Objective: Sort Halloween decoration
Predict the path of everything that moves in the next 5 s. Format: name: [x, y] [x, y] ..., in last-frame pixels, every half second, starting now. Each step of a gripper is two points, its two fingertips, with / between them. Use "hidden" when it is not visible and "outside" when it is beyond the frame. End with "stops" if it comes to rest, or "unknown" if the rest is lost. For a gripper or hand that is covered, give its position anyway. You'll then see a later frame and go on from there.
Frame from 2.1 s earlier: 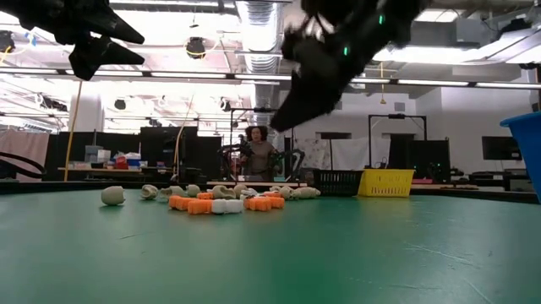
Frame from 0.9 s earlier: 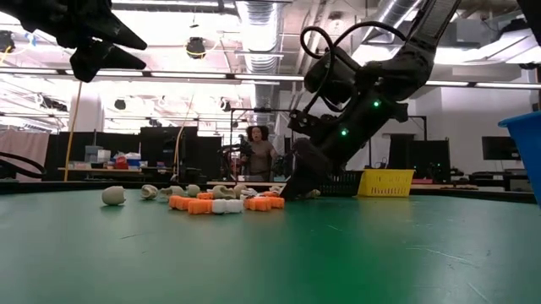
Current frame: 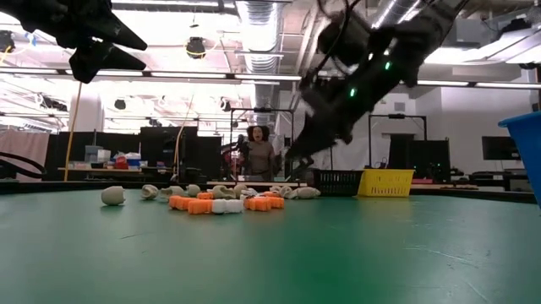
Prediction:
small plastic skull: [298, 153] [352, 94] [536, 35] hidden hidden hidden hidden hidden hidden hidden hidden
robot's right gripper: [289, 152]/[291, 153] [348, 94]/[349, 97] outside outside outside outside [327, 101]/[336, 108] [298, 170]/[310, 173] [301, 191]/[314, 194] [305, 191]/[309, 192] [313, 174]/[314, 174]

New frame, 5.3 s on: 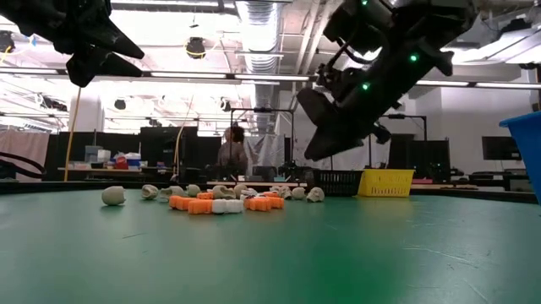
small plastic skull: [315, 194] [317, 194] [321, 193] [324, 192] [325, 192] [325, 192] [325, 192] hidden [286, 190] [302, 193] [311, 194]
small plastic skull: [298, 193] [298, 193] [298, 193] [298, 193] [298, 193] [298, 193] [298, 193] [298, 193] [287, 191] stops
robot's left gripper: [142, 72]/[144, 56] [142, 72]/[143, 56] [142, 72]/[144, 56] [140, 76]/[142, 60] [140, 76]/[142, 61] [139, 78]/[140, 64] [139, 78]/[141, 64] [139, 80]/[141, 66] [138, 85]/[140, 72] [137, 86]/[139, 73] [135, 90]/[136, 78]
robot's right gripper: [306, 157]/[312, 159] [306, 187]/[325, 185] [321, 213]/[328, 212] [318, 173]/[319, 173] [310, 166]/[332, 167] [306, 170]/[329, 172] [305, 172]/[327, 175] [297, 192]/[319, 195] [288, 185]/[305, 189] [264, 171]/[274, 172] [281, 147]/[281, 143]

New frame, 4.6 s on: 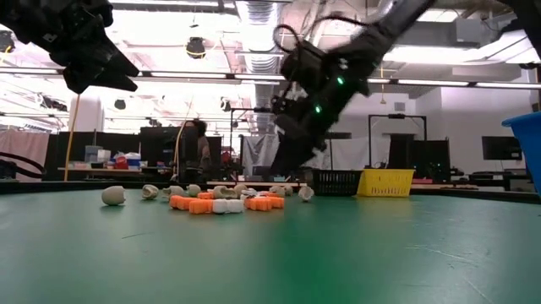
robot's left gripper: [137, 86]/[138, 74] [135, 91]/[136, 79] [134, 92]/[136, 80] [134, 92]/[135, 80] [134, 92]/[135, 81] [132, 94]/[134, 83] [133, 93]/[135, 82] [156, 61]/[157, 48] [202, 83]/[202, 83] [252, 122]/[252, 122] [279, 153]/[279, 153]
robot's right gripper: [270, 170]/[278, 170] [284, 155]/[285, 151] [283, 175]/[284, 171] [284, 193]/[284, 190] [287, 193]/[287, 192] [285, 164]/[286, 164] [284, 110]/[285, 110] [274, 123]/[283, 124] [294, 18]/[299, 23] outside outside

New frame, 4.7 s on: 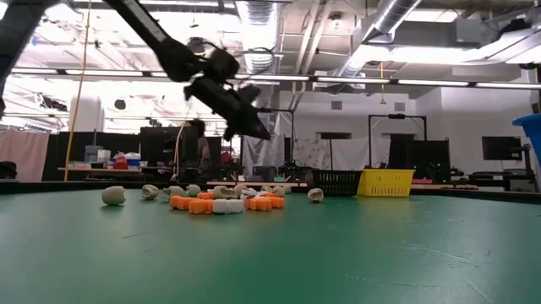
small plastic skull: [286, 189] [286, 189] [288, 189] [290, 189] [291, 189] [298, 190] [306, 192] [303, 193] [303, 193] hidden hidden
robot's left gripper: [266, 138]/[266, 138] [281, 164]/[281, 164] [279, 184]/[279, 184] [278, 186]/[278, 186] [281, 181]/[281, 181] [283, 188]/[283, 188] [273, 146]/[273, 146] outside outside outside [149, 24]/[149, 24]
robot's right gripper: outside outside outside outside outside outside outside [333, 31]/[337, 36] [319, 90]/[323, 94] [292, 151]/[302, 154] [294, 198]/[305, 196]

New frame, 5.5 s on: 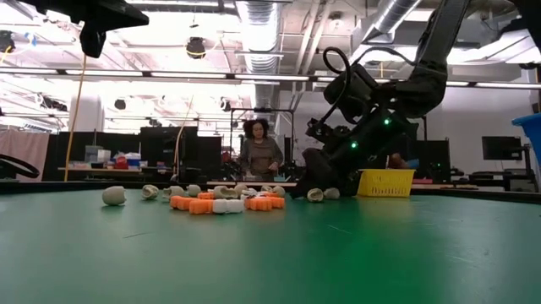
small plastic skull: [331, 193] [331, 193] [331, 193] [331, 183] [329, 159] [327, 134] [380, 79] hidden hidden hidden hidden
robot's right gripper: [296, 197]/[308, 196] [325, 158]/[338, 158] [325, 174]/[341, 174] [320, 198]/[338, 199] [329, 202]/[334, 202] [317, 167]/[322, 169] [346, 91]/[347, 98] outside outside outside outside

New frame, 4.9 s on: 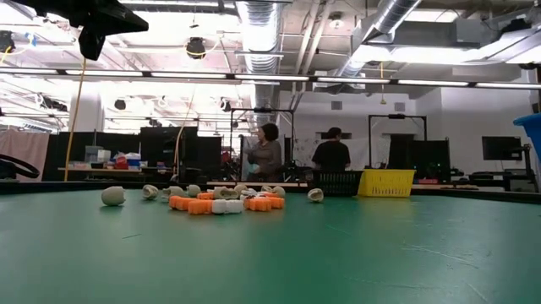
robot's left gripper: [149, 29]/[149, 29] [148, 33]/[148, 33] [147, 35]/[147, 35] [147, 37]/[147, 37] [146, 39]/[146, 39] [146, 40]/[146, 40] [146, 40]/[146, 40] [146, 40]/[146, 40] [144, 46]/[144, 46] [144, 48]/[144, 48] [143, 51]/[143, 51]

